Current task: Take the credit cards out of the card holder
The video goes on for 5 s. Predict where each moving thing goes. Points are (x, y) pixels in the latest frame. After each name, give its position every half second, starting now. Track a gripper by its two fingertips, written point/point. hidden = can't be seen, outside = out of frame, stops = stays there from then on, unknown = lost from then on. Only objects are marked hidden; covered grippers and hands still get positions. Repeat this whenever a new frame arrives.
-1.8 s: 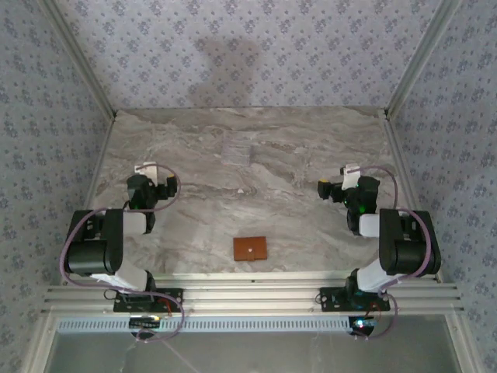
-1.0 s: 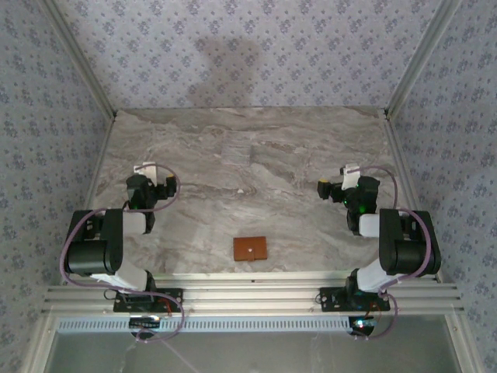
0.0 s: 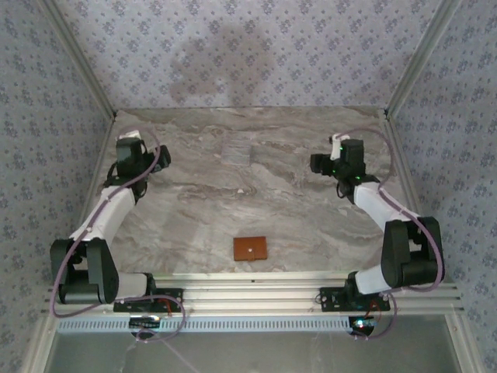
clear acrylic card stand: (237, 148) (237, 148) (237, 148) (237, 148) (237, 148) (246, 154) (256, 160) (263, 164) (269, 168) stops
robot's left gripper: (135, 161)/(162, 151) (137, 174)/(163, 163) (137, 182)/(164, 173) (136, 183)/(163, 175) (136, 183)/(163, 175) (136, 183)/(163, 175) (135, 184)/(163, 175) (134, 185)/(162, 177) (144, 186)/(169, 176) (214, 225)/(233, 222) (236, 263)/(248, 265)
robot's right gripper: (315, 157)/(335, 157) (274, 155)/(286, 155) (257, 149)/(264, 150) (248, 148)/(255, 149) (248, 152)/(253, 153) (253, 154)/(255, 154) (272, 164)/(272, 164) (284, 174)/(285, 174) (280, 167)/(289, 167) (271, 182)/(283, 178) (271, 212)/(282, 208)

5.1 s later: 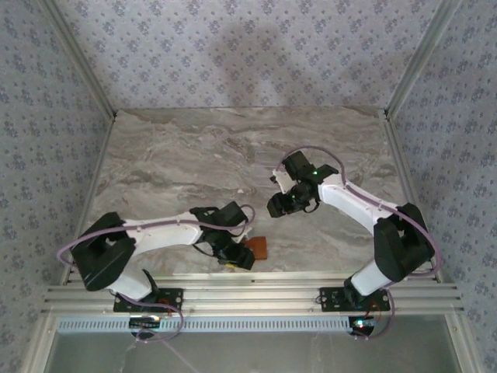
brown leather card holder: (250, 249) (263, 236) (270, 228) (268, 228) (266, 227) stops
robot's left gripper: (239, 268)/(250, 270) (257, 262)/(267, 264) (273, 232)/(284, 233) (258, 208)/(266, 207) (260, 216)/(267, 215) (247, 231)/(254, 231) (243, 222)/(246, 221) (256, 220)/(256, 220) stops
robot's right gripper: (272, 213)/(283, 209) (297, 205)/(310, 203) (307, 206)/(321, 208) (281, 225)/(292, 229) (269, 229)/(281, 234) (266, 216)/(277, 221) (270, 211)/(282, 213) (269, 221)/(279, 221) (264, 221)/(273, 220) (265, 225)/(275, 224) (267, 225)/(273, 224)

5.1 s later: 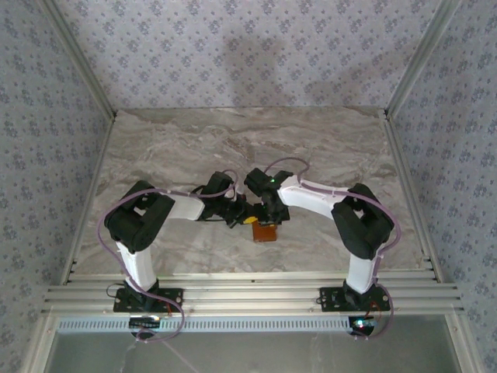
brown leather card holder: (264, 226) (263, 226) (261, 225) (259, 224) (259, 224) (259, 224) (258, 224) (258, 224) (257, 224) (252, 225) (248, 224)
robot's left gripper: (258, 218)/(258, 218) (255, 219)/(256, 218) (250, 218)/(251, 218) (246, 219)/(247, 218) (243, 220)/(245, 220) (239, 225)/(252, 221) (242, 223)/(260, 218) (245, 222)/(264, 215) (244, 223)/(257, 218) (239, 223)/(243, 222) (221, 223)/(227, 221)
robot's right gripper: (267, 224)/(271, 224) (278, 222)/(279, 222) (283, 224)/(289, 224) (271, 217)/(283, 219) (267, 213)/(278, 214) (276, 215)/(277, 215) (272, 214)/(272, 214) (271, 213)/(271, 213) (271, 213)/(272, 213) (273, 213)/(273, 213) (259, 210)/(259, 210)

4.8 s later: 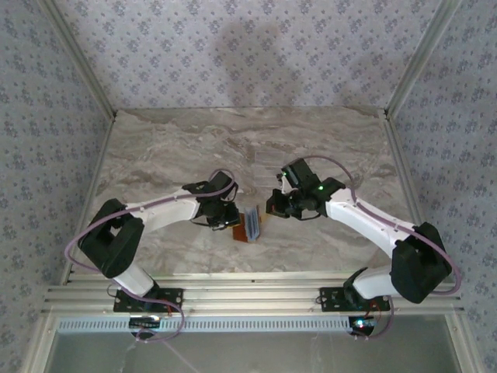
brown leather card holder: (247, 225) (248, 224) (249, 225) (259, 225) (264, 228) (262, 225) (259, 225) (260, 226) (263, 228) stops
black credit card: hidden (246, 226) (248, 227) (256, 226) stops
robot's left gripper: (232, 225)/(236, 224) (215, 221)/(222, 217) (240, 223)/(244, 222) (245, 225)/(248, 224) (248, 225)/(251, 224) (247, 227)/(250, 226) (247, 227)/(250, 226) (246, 227)/(249, 226) (246, 227)/(249, 226) (244, 228)/(247, 227) (240, 223)/(244, 222)
robot's right gripper: (267, 211)/(268, 211) (255, 210)/(255, 210) (269, 211)/(269, 211) (291, 224)/(291, 224) (297, 229)/(301, 230) (295, 216)/(308, 217) (275, 206)/(281, 206) (257, 215)/(261, 215) (270, 226)/(272, 226) (274, 228)/(275, 228) (273, 222)/(281, 222)

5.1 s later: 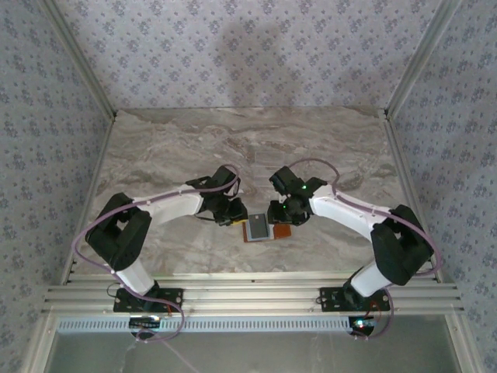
robot's right gripper: (273, 220)/(283, 220) (266, 214)/(273, 214) (264, 218)/(268, 219) (266, 223)/(268, 224) stops

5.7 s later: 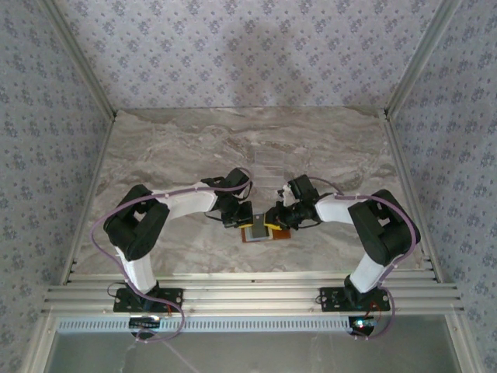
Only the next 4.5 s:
black credit card: (260, 225) (262, 224) (264, 223) (266, 222) (269, 220) (273, 210) (276, 193) (275, 175) (270, 168) (267, 171)
robot's left gripper: (248, 226)/(250, 225) (248, 226)/(250, 225) (248, 226)/(250, 225) (248, 226)/(250, 225) (246, 225)/(248, 225) (244, 221)/(247, 221) (242, 219)/(245, 218) (232, 222)/(236, 221) (224, 221)/(227, 221) (218, 220)/(221, 219)
robot's right gripper: (264, 223)/(267, 225) (267, 222)/(268, 223) (269, 220)/(271, 222) (269, 221)/(270, 222) (275, 220)/(275, 220) (278, 210)/(279, 210) (282, 191)/(282, 191) (280, 170)/(280, 170) (271, 161)/(271, 161) (270, 171)/(270, 171)

